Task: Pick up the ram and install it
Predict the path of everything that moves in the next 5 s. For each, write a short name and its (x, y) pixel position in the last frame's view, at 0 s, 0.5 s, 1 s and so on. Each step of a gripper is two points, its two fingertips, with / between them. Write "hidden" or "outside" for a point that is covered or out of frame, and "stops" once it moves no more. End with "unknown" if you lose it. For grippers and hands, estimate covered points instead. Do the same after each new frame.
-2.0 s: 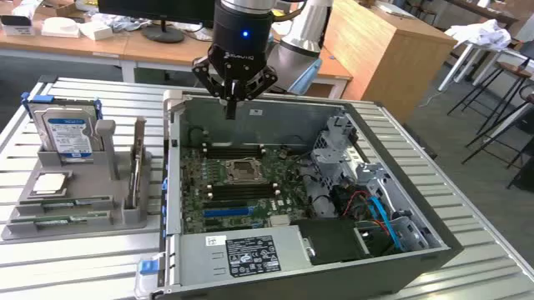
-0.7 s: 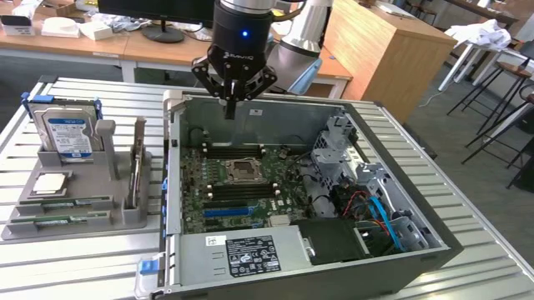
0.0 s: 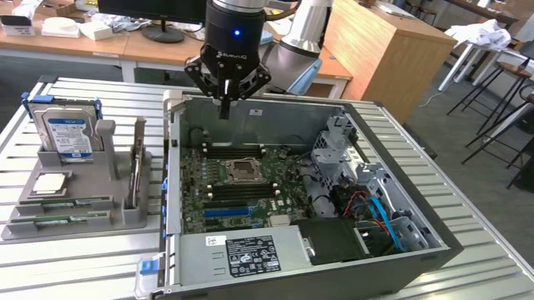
gripper: (224, 116)/(224, 116) (218, 116)/(218, 116) (211, 115)/(211, 115) (205, 115)/(205, 115) (198, 115)/(198, 115) (188, 115)/(188, 115) (179, 114)/(178, 114) (168, 114)/(168, 114) (158, 114)/(158, 114) (148, 113)/(148, 113) (137, 113)/(136, 113)

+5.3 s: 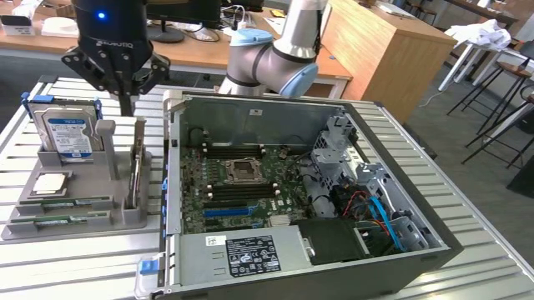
gripper: (130, 113)/(130, 113) (119, 112)/(119, 112) (110, 112)/(110, 112) (100, 112)/(99, 112) (90, 112)/(90, 112) (80, 112)/(80, 112) (71, 112)/(71, 112) (62, 112)/(62, 112) (52, 112)/(52, 112) stops

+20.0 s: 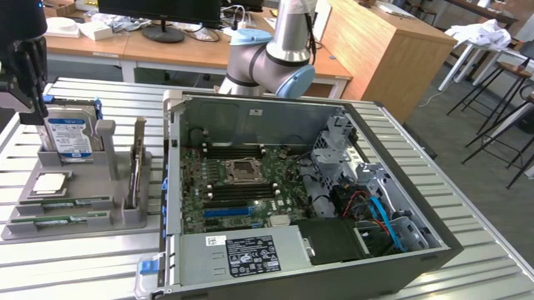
gripper: (38, 118)/(37, 121) (39, 117)/(36, 123) (39, 117)/(36, 123) (40, 120)/(37, 126) (42, 125)/(39, 131) (43, 129)/(41, 135) (45, 133)/(42, 139) (46, 137)/(44, 143) (48, 141)/(45, 147) (49, 144)/(47, 151) (50, 147)/(48, 153)

